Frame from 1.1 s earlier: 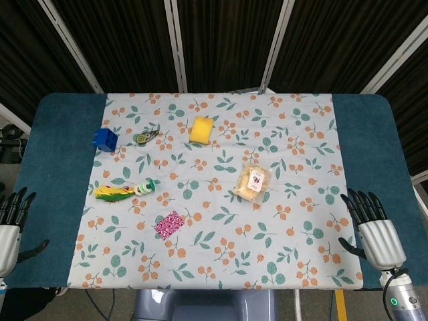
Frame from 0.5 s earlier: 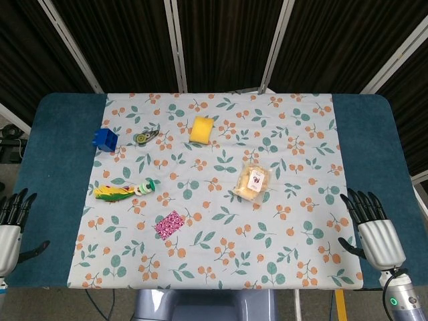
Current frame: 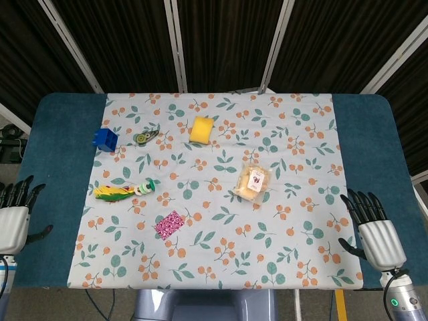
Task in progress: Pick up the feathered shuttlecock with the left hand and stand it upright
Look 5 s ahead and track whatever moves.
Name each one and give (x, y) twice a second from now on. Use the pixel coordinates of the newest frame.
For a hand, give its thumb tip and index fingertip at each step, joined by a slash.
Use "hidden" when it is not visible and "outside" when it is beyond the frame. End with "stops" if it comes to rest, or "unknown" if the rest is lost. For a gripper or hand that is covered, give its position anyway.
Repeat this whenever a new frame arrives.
feathered shuttlecock: (124, 191) (124, 191) (124, 191) (124, 191) (124, 191) (124, 191) (126, 192) (126, 192) (122, 184) (113, 177) (129, 183)
left hand: (52, 226)/(45, 185) (74, 206)/(73, 189) (81, 199)/(79, 184) (88, 199)/(87, 186) (98, 199)/(97, 187) (100, 197)/(99, 188) (100, 198)/(98, 191) (101, 197)/(99, 190) (98, 183)/(100, 177) (104, 168)/(110, 161) (121, 175)/(126, 168)

